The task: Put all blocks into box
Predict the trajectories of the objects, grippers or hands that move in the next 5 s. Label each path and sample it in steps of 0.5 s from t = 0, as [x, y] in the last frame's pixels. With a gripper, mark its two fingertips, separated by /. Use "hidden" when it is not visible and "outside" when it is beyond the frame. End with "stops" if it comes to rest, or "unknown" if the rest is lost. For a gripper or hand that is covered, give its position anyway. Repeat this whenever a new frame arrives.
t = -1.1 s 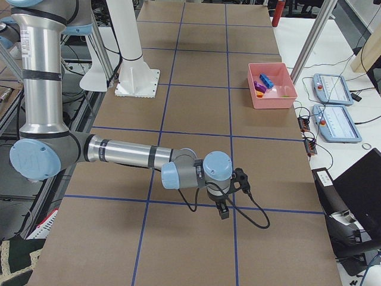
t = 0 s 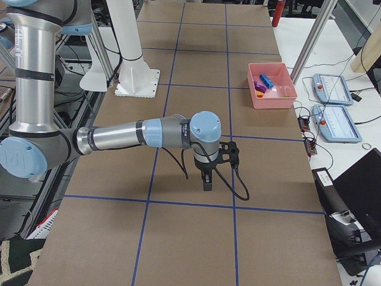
robot's left gripper: outside/[204, 3] outside/[204, 2] outside outside outside stops
robot's right gripper: [205, 166]/[207, 187] [204, 168]/[205, 189] [202, 170]/[204, 191] [200, 172]/[202, 194] [198, 174]/[200, 196] [198, 175]/[199, 197] [198, 177]/[198, 199] [199, 178]/[199, 200] [201, 181]/[201, 202] [199, 179]/[199, 200] [199, 178]/[199, 200]

